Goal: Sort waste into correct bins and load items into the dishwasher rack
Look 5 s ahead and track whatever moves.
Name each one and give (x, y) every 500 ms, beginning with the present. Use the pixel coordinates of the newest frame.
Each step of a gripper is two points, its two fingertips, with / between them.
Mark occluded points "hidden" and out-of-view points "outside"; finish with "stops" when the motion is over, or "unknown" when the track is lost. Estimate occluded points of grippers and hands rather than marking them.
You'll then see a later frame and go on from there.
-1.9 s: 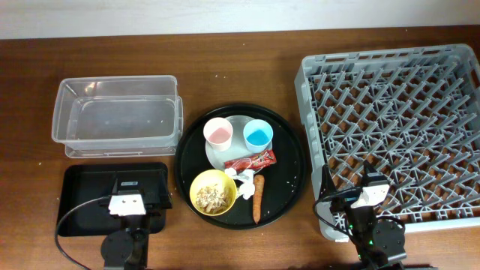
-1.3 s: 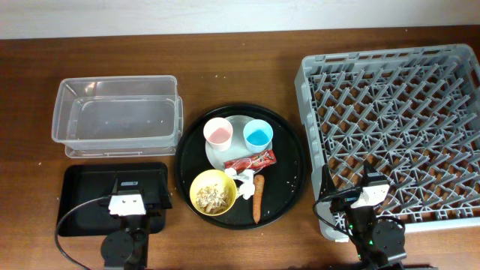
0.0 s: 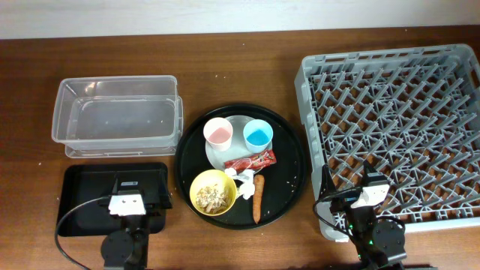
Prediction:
robot's left gripper: (119, 172)/(160, 170) (120, 172)/(160, 170) (166, 167)/(202, 189) (151, 165)/(190, 173) (202, 169)/(202, 169) (218, 179)/(218, 179) (213, 178)/(229, 181) (216, 173)/(235, 175) (224, 187)/(242, 190) (257, 199)/(275, 205) (262, 196)/(276, 200)

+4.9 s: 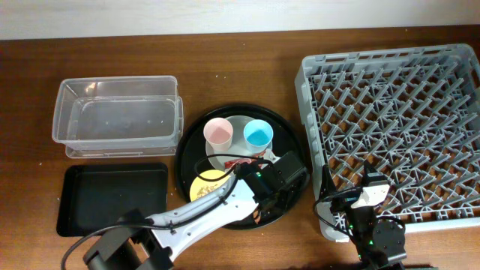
orange carrot: (258, 198) (258, 198) (258, 198) (258, 198) (259, 198) (259, 198) (241, 196) (194, 191) (148, 188) (107, 193) (96, 206)
robot's left gripper: (263, 197)/(277, 201) (259, 199)/(272, 202) (258, 197)/(272, 200) (255, 198)/(269, 201) (254, 201)/(268, 203) (257, 201)/(266, 202) (260, 201)/(264, 201) (229, 179)/(233, 180) (148, 191)/(152, 189) (104, 196)/(106, 192) (97, 212)/(99, 208)

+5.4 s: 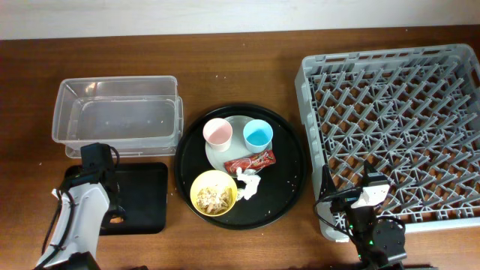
robot's left gripper: (98, 218)/(102, 208) (92, 196)/(97, 186) (156, 174)/(166, 167) (212, 183)/(224, 181) (225, 188)/(237, 189) (225, 190)/(237, 192) (232, 191)/(243, 193) (231, 195)/(243, 197) (233, 195)/(240, 196) (233, 196)/(238, 198) (234, 197)/(234, 197)

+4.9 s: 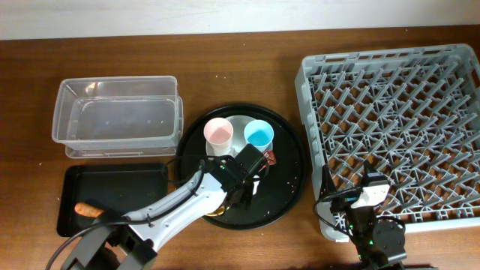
yellow bowl: (212, 193) (207, 187) (177, 175) (149, 169) (125, 170) (120, 168) (120, 169) (118, 169) (115, 162) (122, 164) (169, 175)
beige food scraps: (212, 199) (206, 194) (175, 182) (145, 177) (122, 196) (120, 200) stops
robot's left gripper: (234, 197)/(234, 197) (229, 191)/(229, 191) (198, 172)/(198, 172) (166, 162)/(166, 162) (124, 168)/(124, 168) (119, 167)/(119, 167) (119, 167)/(119, 167) (116, 165)/(116, 165) (111, 160)/(111, 160) (113, 161)/(113, 161) (176, 160)/(176, 160)

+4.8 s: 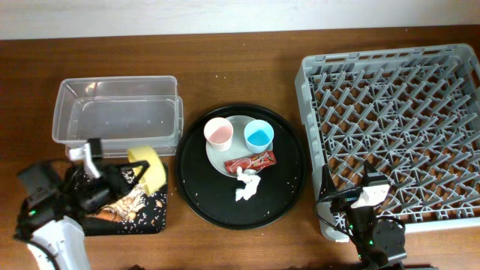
yellow bowl: (147, 170) (201, 184) (208, 192) (209, 192) (212, 192) stops
crumpled white napkin: (247, 184) (247, 184) (247, 184) (247, 184) (247, 184) (247, 184) (247, 184) (248, 184) (249, 182) (237, 158) (163, 128)
robot's left gripper: (146, 164)/(146, 164) (216, 180)/(216, 180) (227, 194)/(227, 194) (221, 193)/(230, 194) (226, 178)/(237, 180) (238, 174)/(251, 177) (238, 175)/(262, 182) (238, 177)/(259, 183) (250, 176)/(250, 176) (233, 149)/(233, 149) (138, 111)/(138, 111)

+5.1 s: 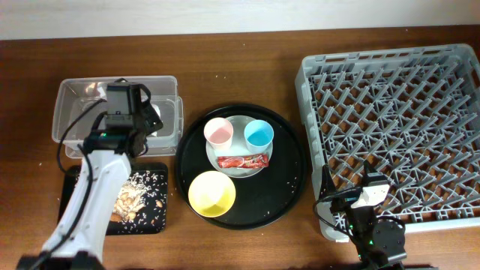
crumpled white napkin: (149, 121) (156, 134) (156, 133) (145, 136) (139, 137) (139, 137) (139, 137) (139, 137) (139, 137) (139, 137) hidden
red snack wrapper: (243, 161) (243, 161) (245, 161) (245, 161) (245, 161) (245, 161) (245, 161) hidden hidden hidden (169, 118)
robot's left gripper: (141, 116)/(141, 116) (158, 136)/(158, 136) (174, 131)/(174, 131) (141, 114)/(141, 114) (119, 127)/(145, 116) (124, 118)/(148, 111) (227, 154)/(247, 163) (243, 165)/(250, 178) (247, 168)/(249, 172) (248, 159)/(248, 159) (183, 121)/(183, 121)

